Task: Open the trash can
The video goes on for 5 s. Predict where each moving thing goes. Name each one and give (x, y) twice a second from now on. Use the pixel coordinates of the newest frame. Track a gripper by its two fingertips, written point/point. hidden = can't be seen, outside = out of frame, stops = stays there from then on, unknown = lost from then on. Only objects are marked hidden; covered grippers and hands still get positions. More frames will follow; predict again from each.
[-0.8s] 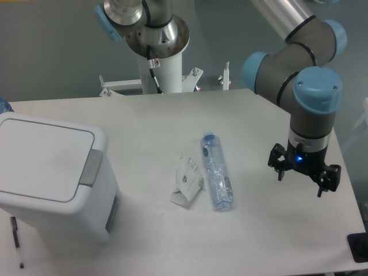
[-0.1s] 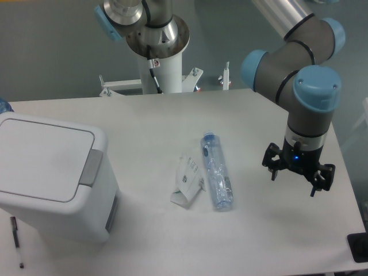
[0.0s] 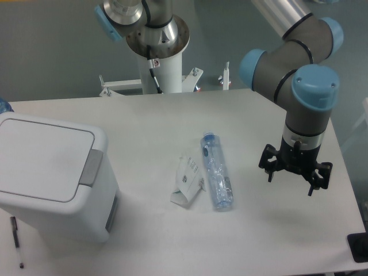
white trash can lid: (40, 159) (40, 159) (40, 159) (40, 159) (40, 159) (40, 159) (40, 159) (40, 159) (37, 155) (3, 118) (3, 128)
gripper: (308, 192)/(272, 177) (302, 197)/(262, 190) (257, 203)/(216, 192) (188, 207)/(145, 191) (153, 191)/(108, 175) (148, 183)/(104, 168) (141, 185)/(98, 172) (141, 185)/(98, 172) (138, 185)/(96, 172) (140, 186)/(98, 174) (140, 189)/(96, 176)

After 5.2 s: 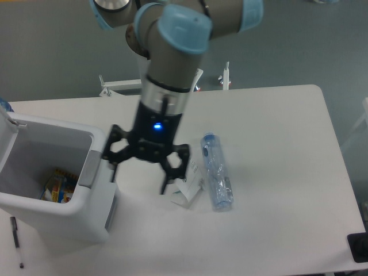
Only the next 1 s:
gripper: (150, 191)/(105, 179) (235, 189)/(193, 183) (292, 181)/(252, 171)

